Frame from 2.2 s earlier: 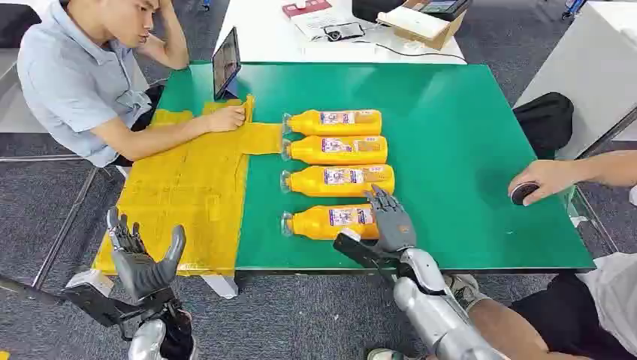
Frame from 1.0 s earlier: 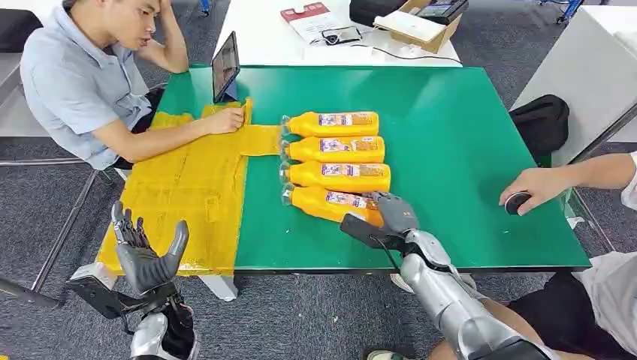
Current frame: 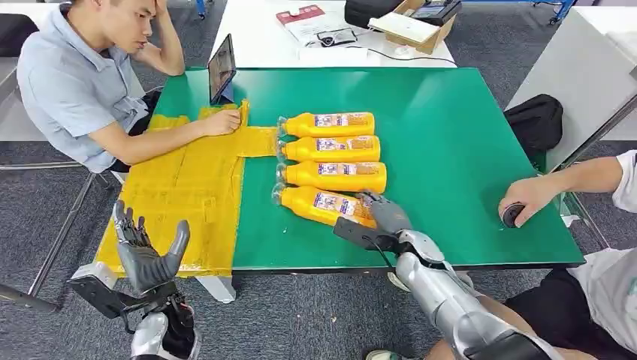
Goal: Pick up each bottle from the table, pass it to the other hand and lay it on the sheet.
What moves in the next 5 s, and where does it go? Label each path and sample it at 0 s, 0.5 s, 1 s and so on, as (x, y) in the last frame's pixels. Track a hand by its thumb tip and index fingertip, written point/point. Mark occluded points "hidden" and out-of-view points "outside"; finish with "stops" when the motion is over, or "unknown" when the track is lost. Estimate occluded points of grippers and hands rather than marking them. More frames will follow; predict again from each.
orange bottle: (330, 207) (320, 211) (290, 209) (264, 212) (244, 234) (241, 242) (245, 238) (248, 234) (221, 214) (186, 189) (210, 202)
small round black and white device: (515, 215) (532, 211) (548, 214) (563, 252) (560, 281) (554, 281) (554, 272) (554, 263) (563, 242) (574, 218) (572, 217)
left robot hand: (183, 222)/(119, 202) (185, 222)/(121, 202) (188, 226)/(126, 202) (206, 233)/(153, 199) (229, 243)/(190, 196) (241, 245)/(210, 195) (248, 241)/(220, 196) (254, 237)/(230, 197) (238, 221)/(216, 179) (218, 202)/(195, 156) (236, 211)/(242, 174)
right robot hand: (354, 235)/(359, 194) (343, 242)/(350, 199) (315, 247)/(321, 203) (294, 252)/(299, 203) (285, 268)/(279, 218) (281, 274)/(271, 220) (276, 272)/(269, 209) (272, 269)/(267, 197) (287, 257)/(287, 183) (307, 243)/(312, 167) (308, 249)/(308, 175)
human hand (person in white shirt) on the right: (517, 225)/(500, 215) (538, 219)/(519, 218) (558, 218)/(538, 226) (575, 259)/(553, 264) (574, 292)/(549, 293) (572, 292)/(542, 293) (577, 281)/(542, 284) (582, 270)/(542, 274) (594, 247)/(551, 254) (607, 222)/(563, 232) (605, 220)/(562, 230)
other hand of person in white shirt: outside outside outside outside outside outside outside outside outside (552, 337)/(533, 343) (511, 321)/(488, 330)

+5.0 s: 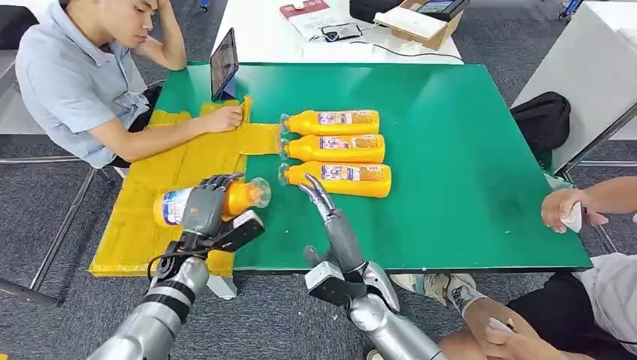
orange bottle: (210, 202) (219, 204) (225, 212) (225, 214) (225, 212) (225, 211) (208, 174) (196, 137) (201, 112) stops
orange bottle: (335, 179) (335, 179) (335, 179) (337, 182) (346, 195) (355, 208) (358, 202) (359, 197) (361, 197) (341, 198) (324, 181)
small round black and white device: (572, 217) (568, 214) (567, 204) (559, 177) (543, 182) (527, 187) (525, 186) (525, 186) (532, 186) (554, 180) (582, 215)
left robot hand: (236, 211)/(242, 174) (250, 220)/(257, 181) (267, 229)/(257, 174) (234, 178)/(181, 144) (207, 189)/(143, 161) (180, 200)/(105, 178) (187, 202)/(112, 177) (193, 202)/(120, 176) (200, 200)/(129, 172) (206, 207)/(143, 175) (225, 232)/(175, 188)
right robot hand: (308, 249)/(308, 175) (309, 250)/(307, 176) (312, 252)/(314, 177) (313, 254)/(330, 174) (338, 240)/(357, 170) (363, 227)/(383, 166) (365, 223)/(383, 172) (369, 222)/(384, 179) (383, 226)/(390, 187) (366, 236)/(371, 194) (338, 230)/(357, 188)
human hand (person in blue shirt) on the left: (237, 108)/(242, 114) (237, 108)/(242, 114) (244, 112)/(250, 120) (272, 134)/(283, 148) (290, 165)/(303, 180) (309, 196)/(323, 211) (270, 161)/(284, 175) (240, 125)/(253, 138) (242, 117)/(252, 126) (240, 130)/(246, 136) (240, 128)/(246, 135)
human hand (person in white shirt) on the right: (605, 220)/(562, 230) (599, 218)/(557, 227) (593, 210)/(555, 213) (567, 185)/(541, 175) (548, 190)/(524, 182) (530, 196)/(508, 188) (527, 196)/(509, 186) (526, 196)/(511, 185) (536, 194)/(519, 189) (564, 180)/(542, 192) (598, 218)/(571, 228)
other hand of person in white shirt: (511, 321)/(488, 330) (533, 309)/(503, 312) (584, 304)/(547, 297) outside outside outside outside outside outside outside outside

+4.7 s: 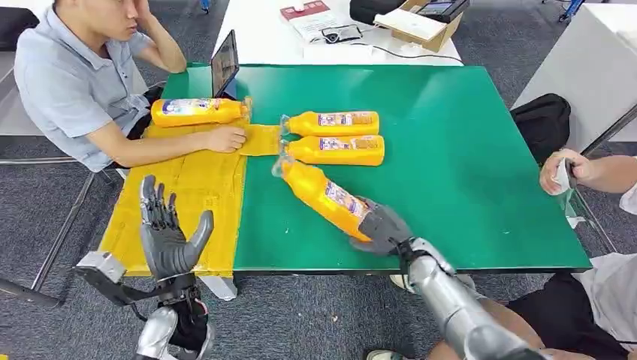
orange bottle: (327, 198) (321, 169) (246, 237) (250, 236) (255, 235) (260, 235) (227, 214) (192, 193) (223, 203) (220, 210) (226, 213)
small round black and white device: (564, 176) (594, 241) (611, 267) (607, 263) (603, 260) (599, 257) (573, 209) (576, 201) (578, 196) (572, 196) (565, 191)
left robot hand: (208, 212)/(149, 177) (236, 245)/(192, 196) (257, 242)/(215, 173) (262, 242)/(230, 182) (267, 242)/(245, 192) (272, 243)/(260, 201) (249, 211)/(221, 183) (219, 196)/(183, 167) (241, 214)/(242, 180) (253, 230)/(251, 193) (264, 233)/(270, 183)
right robot hand: (351, 242)/(358, 198) (328, 223)/(356, 181) (282, 275)/(280, 221) (285, 275)/(277, 219) (288, 274)/(275, 217) (291, 273)/(273, 215) (278, 273)/(288, 195) (331, 242)/(347, 166) (342, 242)/(349, 168) stops
human hand (person in white shirt) on the right: (577, 174)/(553, 192) (611, 247)/(583, 253) (628, 272)/(599, 277) (627, 268)/(594, 274) (625, 263)/(589, 271) (624, 259)/(584, 268) (607, 214)/(557, 222) (610, 204)/(559, 214) (609, 200)/(560, 208) (602, 199)/(557, 208) (593, 193)/(551, 202)
other hand of person in white shirt: outside outside (631, 322)/(617, 331) (627, 330)/(612, 339) (623, 339)/(608, 346) (619, 347)/(603, 354) outside (591, 326)/(570, 338) (533, 318)/(509, 324) (536, 300)/(505, 307) (594, 280)/(552, 277)

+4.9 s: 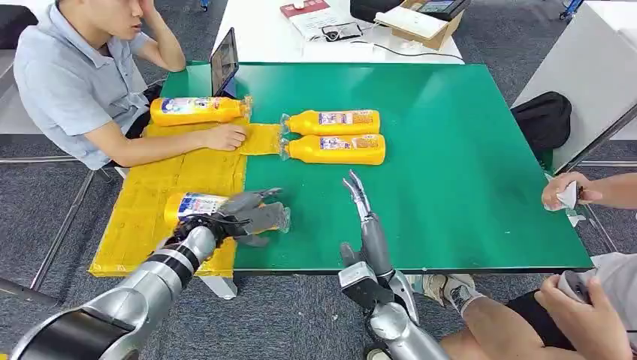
orange bottle: (226, 213) (226, 214) (226, 215) (227, 212) (210, 190) (203, 168) (199, 148) (197, 135) stops
orange bottle: (334, 149) (348, 157) (361, 182) (358, 208) (356, 209) (354, 205) (352, 201) (345, 190) (328, 171) (319, 152) (257, 200)
small round black and white device: (569, 195) (548, 174) (530, 160) (518, 173) (498, 183) (498, 191) (503, 198) (518, 207) (546, 217) (587, 257) (605, 297)
left robot hand: (268, 242)/(281, 190) (250, 201)/(227, 155) (224, 176)/(168, 139) (201, 201)/(130, 171) (183, 200)/(104, 177) (180, 198)/(104, 175) (182, 197)/(111, 173) (193, 202)/(130, 174) (217, 218)/(168, 180) (236, 229)/(196, 186) (252, 235)/(209, 189)
right robot hand: (344, 245)/(350, 171) (339, 242)/(358, 170) (341, 233)/(372, 169) (370, 228)/(396, 176) (376, 229)/(396, 180) (377, 228)/(393, 183) (378, 227)/(390, 185) (369, 223)/(381, 183) (345, 215)/(365, 174) (328, 207)/(357, 167) (289, 245)/(301, 195)
human hand (person in blue shirt) on the left: (240, 127)/(246, 134) (281, 146)/(285, 158) (313, 178)/(318, 193) (310, 185)/(318, 207) (261, 178)/(270, 195) (246, 171)/(253, 184) (242, 164)/(247, 173) (240, 159)/(244, 167) stops
human hand (person in white shirt) on the right: (600, 197)/(555, 208) (565, 178)/(532, 177) (534, 167)/(512, 156) (521, 182)/(499, 172) (501, 192)/(481, 183) (501, 200)/(482, 191) (507, 208)/(489, 199) (524, 215)/(505, 211) (557, 221)/(536, 230) (601, 261)/(574, 270) (619, 306)/(592, 310)

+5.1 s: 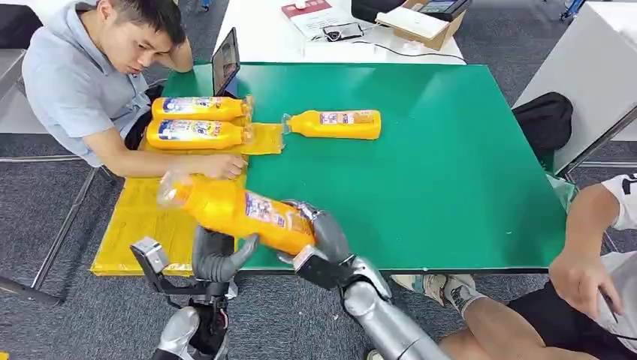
orange bottle: (241, 213) (229, 227) (236, 228) (228, 214) (230, 204) (236, 195) (237, 195) (235, 201) (232, 208) (233, 209) (226, 209)
orange bottle: (332, 123) (332, 123) (332, 123) (332, 123) (332, 123) (332, 123) (332, 123) (332, 123) (332, 123) (352, 136) (355, 183)
small round black and white device: (607, 302) (608, 307) (603, 299) (590, 246) (589, 221) (592, 205) (592, 199) (590, 200) (589, 201) (569, 174) (547, 177)
left robot hand: (256, 237)/(212, 189) (261, 238)/(231, 181) (269, 243)/(257, 197) (259, 224)/(245, 190) (250, 213)/(239, 180) (242, 207)/(238, 172) (248, 209)/(246, 169) (263, 219)/(261, 170) (279, 228)/(276, 172) (230, 182)/(194, 143) (187, 181)/(123, 155)
right robot hand: (280, 256)/(287, 202) (269, 266)/(270, 211) (274, 267)/(265, 208) (264, 272)/(268, 198) (289, 268)/(295, 187) (323, 261)/(327, 176) (337, 260)/(340, 176) (335, 263)/(338, 182) (334, 266)/(337, 188) (323, 270)/(336, 190) (345, 248)/(364, 182)
human hand (person in blue shirt) on the left: (241, 157)/(246, 165) (241, 157)/(246, 165) (241, 157)/(246, 165) (241, 157)/(246, 165) (239, 156)/(245, 164) (238, 154)/(243, 162) (234, 148)/(240, 156) (230, 139)/(237, 147) (226, 130)/(233, 138) (293, 142)/(296, 157) (315, 170)/(316, 196)
human hand (person in white shirt) on the right: (621, 312)/(594, 316) (623, 315)/(595, 322) (630, 299)/(590, 310) (624, 247)/(575, 260) (624, 222)/(573, 234) (626, 205)/(576, 218) (625, 199)/(576, 211) (621, 200)/(574, 211) (618, 201)/(572, 212) (587, 180)/(552, 177) (558, 186)/(529, 177)
other hand of person in white shirt: outside outside outside outside outside (504, 324)/(482, 336) (526, 320)/(502, 331) (564, 313)/(535, 321) (602, 307)/(569, 312) outside outside

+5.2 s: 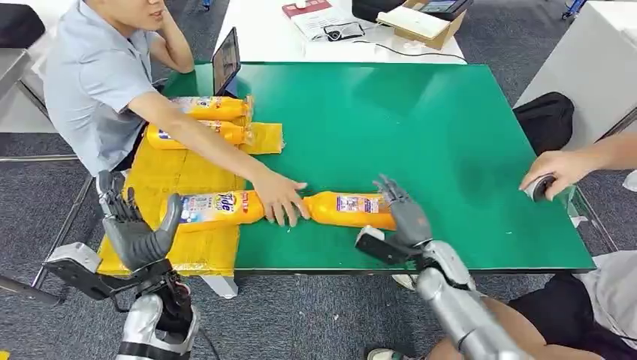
orange bottle: (220, 210) (199, 184) (189, 158) stops
orange bottle: (350, 210) (349, 209) (350, 207) (348, 204) (337, 187) (326, 171) (307, 177) (283, 199) (259, 220) (240, 220) (224, 206)
small round black and white device: (539, 188) (528, 199) (535, 204) (552, 212) (577, 236) (601, 261) (613, 279) (615, 294) (618, 309) (582, 284) (521, 233)
left robot hand: (176, 196)/(104, 172) (180, 197)/(103, 172) (190, 198)/(119, 170) (194, 203)/(127, 174) (213, 221)/(156, 182) (231, 239)/(185, 190) (245, 245)/(206, 192) (254, 241)/(223, 191) (264, 238)/(239, 190) (259, 224)/(232, 184) (245, 202)/(209, 173)
right robot hand: (362, 233)/(382, 176) (361, 227)/(370, 172) (366, 229)/(369, 175) (371, 228)/(373, 179) (350, 221)/(364, 177) (330, 215)/(356, 174) (312, 222)/(336, 181) (296, 240)/(308, 195) (280, 258)/(280, 209) (276, 260)/(277, 203) (281, 252)/(290, 183)
human hand (person in blue shirt) on the left: (307, 185)/(308, 216) (248, 175)/(256, 196) (210, 157)/(215, 187) (130, 203)/(128, 234) (136, 202)/(135, 229) (142, 201)/(142, 224) stops
other hand of person in blue shirt: outside outside outside (119, 20)/(121, 2) (124, 19)/(128, 2) (129, 18)/(135, 1) stops
human hand (person in white shirt) on the right: (548, 197)/(521, 189) (533, 210)/(509, 201) (540, 215)/(520, 203) (562, 222)/(537, 215) (591, 245)/(561, 243) (620, 268)/(585, 270) (632, 284)/(596, 291) (633, 295)/(600, 306) (634, 306)/(604, 321) (601, 282)/(569, 297) (544, 235)/(508, 246)

